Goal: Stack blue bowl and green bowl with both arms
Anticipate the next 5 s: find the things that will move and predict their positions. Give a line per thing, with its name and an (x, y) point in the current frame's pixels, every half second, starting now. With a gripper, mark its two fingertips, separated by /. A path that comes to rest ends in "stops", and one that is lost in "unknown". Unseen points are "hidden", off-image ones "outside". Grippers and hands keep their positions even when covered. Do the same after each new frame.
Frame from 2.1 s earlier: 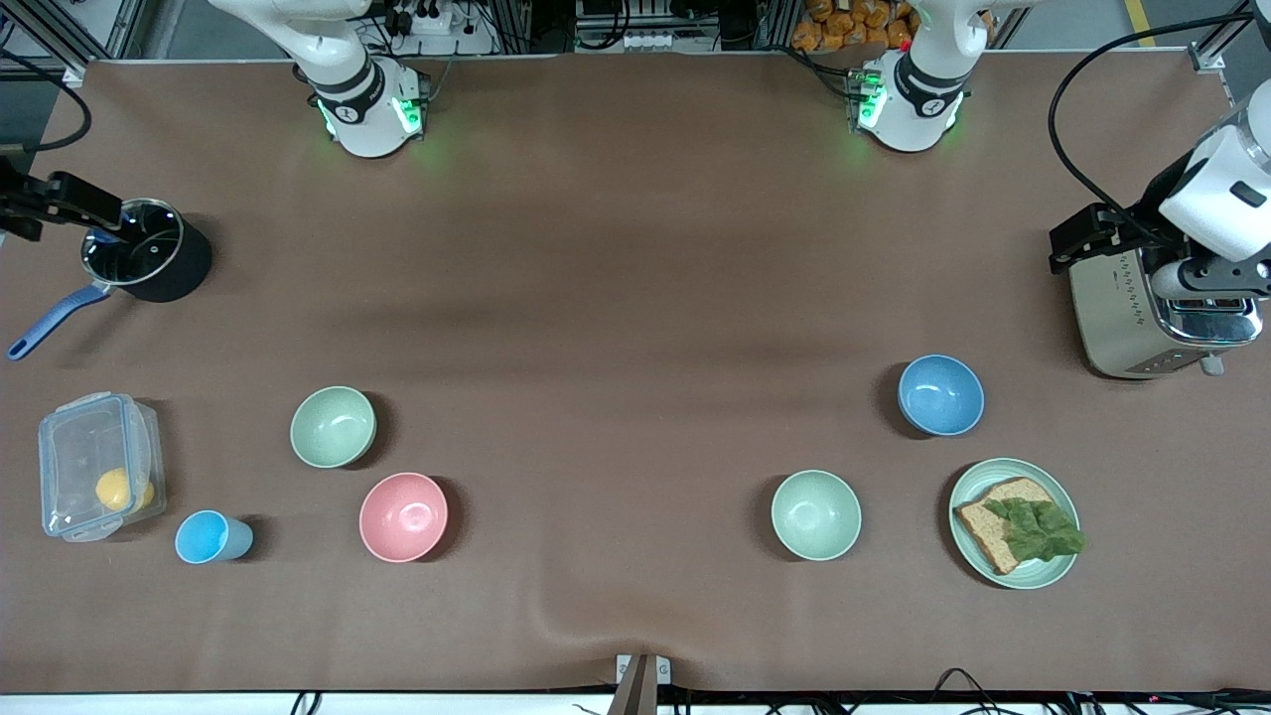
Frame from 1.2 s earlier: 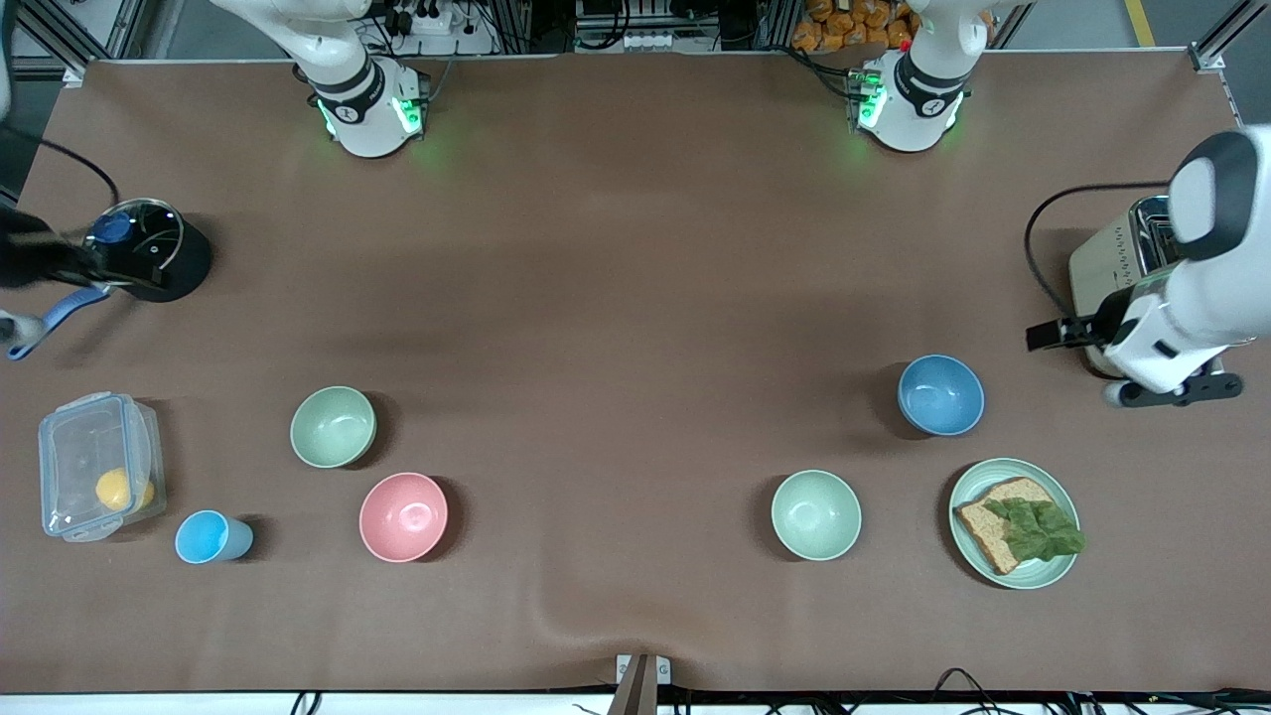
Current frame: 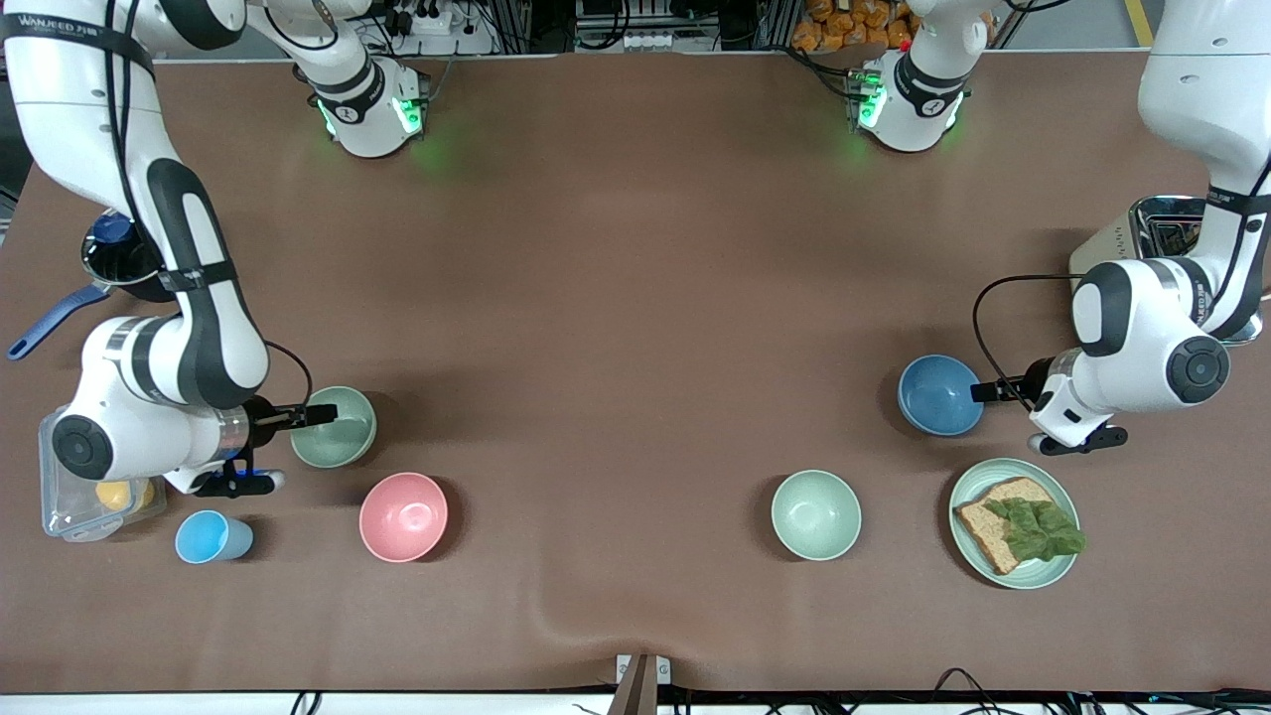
green bowl: (332, 427) (332, 427) (336, 427) (369, 423) (435, 410) (513, 402) (608, 400) (674, 400) stops
blue bowl: (939, 395) (939, 395) (940, 395) (941, 396) (940, 398) (931, 398) (912, 395) (886, 389) (848, 383) (806, 382) (755, 386)
robot's left gripper: (974, 394)/(1024, 386) (967, 394)/(1010, 388) (968, 392)/(996, 388) (976, 392)/(979, 392) (977, 393)/(979, 393) (973, 401)/(975, 401) (967, 400)/(969, 400) (922, 391)/(924, 391) (892, 384)/(894, 384) (852, 379)/(854, 379) (791, 383)/(794, 383)
robot's right gripper: (283, 415)/(333, 411) (291, 422)/(339, 419) (306, 423)/(341, 422) (329, 418)/(332, 418) (392, 400)/(395, 401) (495, 391)/(498, 392) (621, 387)/(624, 388) (654, 383)/(657, 385) (640, 384)/(667, 401) (608, 397)/(635, 439) (610, 403)/(627, 449)

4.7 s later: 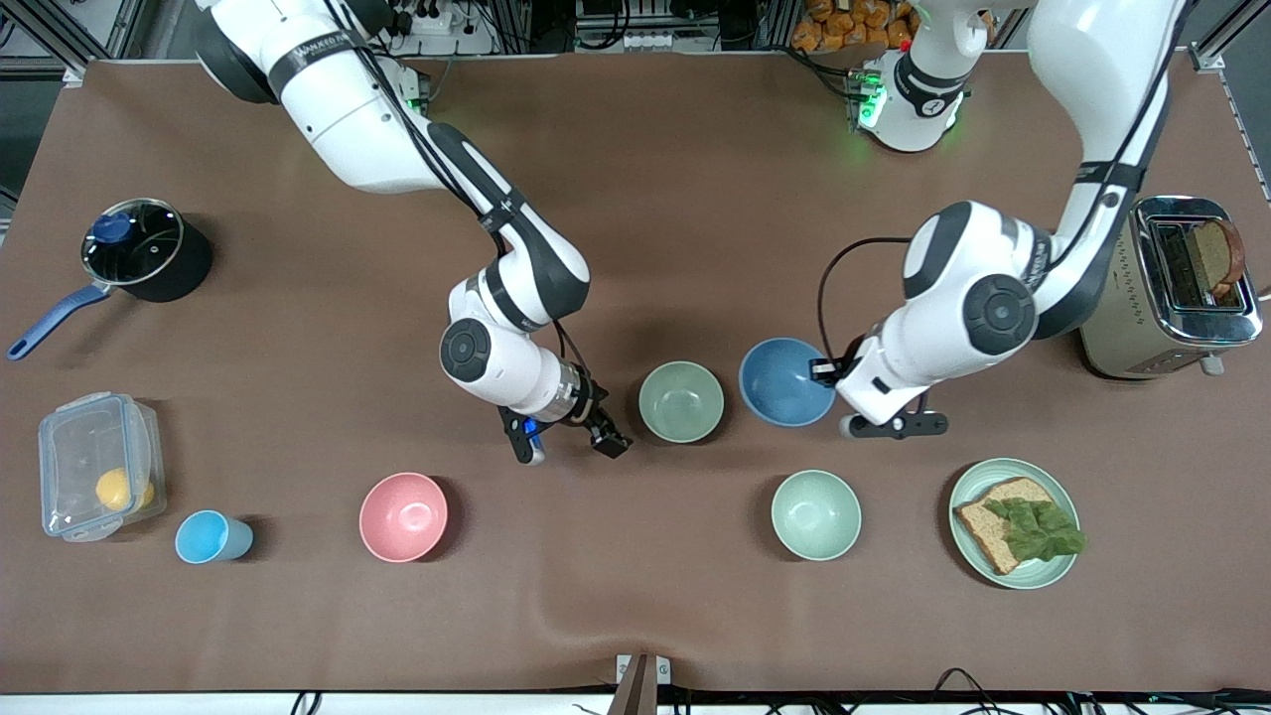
blue bowl: (786, 381) (729, 390) (689, 389) (686, 393) stops
robot's left gripper: (825, 381)/(827, 381) (762, 385)/(764, 384) (726, 380)/(728, 379) (722, 382)/(724, 381) (721, 386)/(723, 385) (718, 389)/(720, 389) (705, 392)/(729, 387) (716, 412)/(771, 400) (870, 372)/(935, 349) (968, 314)/(1046, 299) (1058, 302)/(1140, 286)
robot's right gripper: (606, 399)/(628, 443) (609, 406)/(623, 452) (614, 402)/(630, 447) (622, 403)/(633, 451) (626, 403)/(634, 451) (625, 409)/(631, 459) (633, 405)/(640, 455) (632, 407)/(643, 454) (601, 409)/(623, 453) (485, 410)/(524, 444) (366, 361)/(426, 369)

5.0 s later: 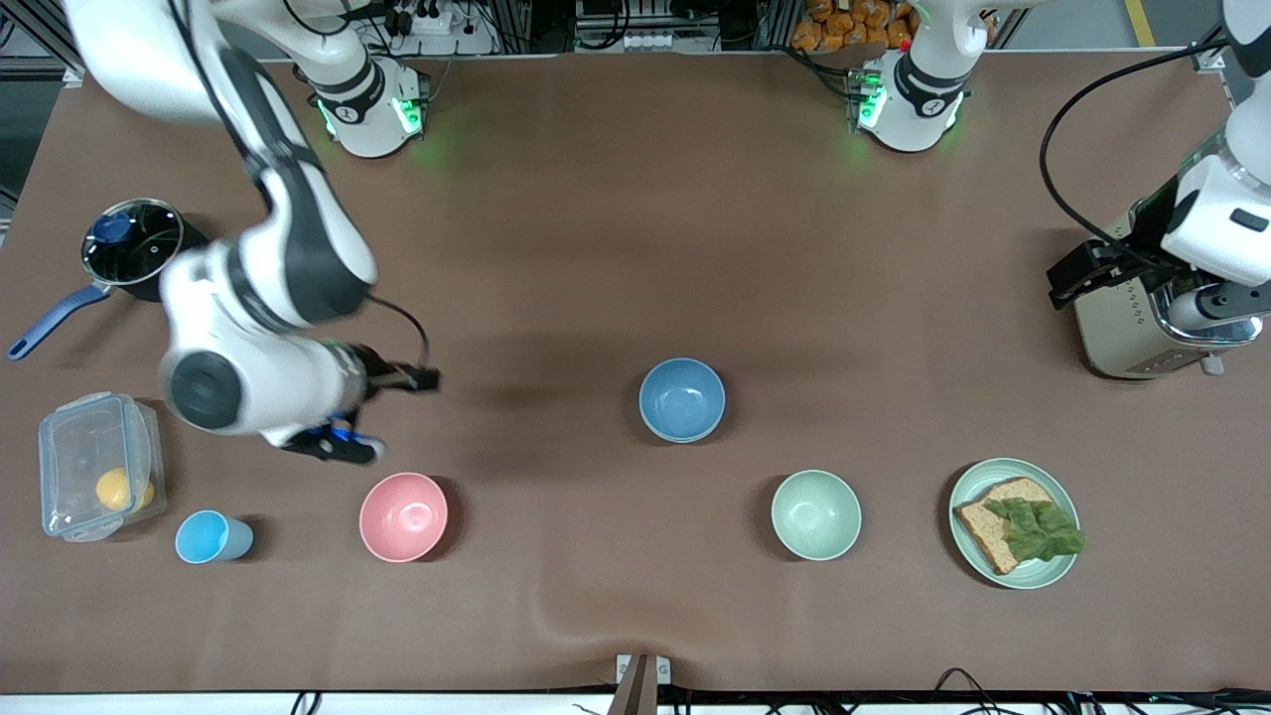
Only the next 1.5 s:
robot's left gripper: (1055, 303)/(1137, 287) (1048, 293)/(1129, 278) (1048, 276)/(1131, 265) (1046, 272)/(1129, 262)
robot's right gripper: (376, 366)/(434, 377) (227, 300)/(295, 294) (160, 289)/(232, 284) (95, 268)/(174, 265)

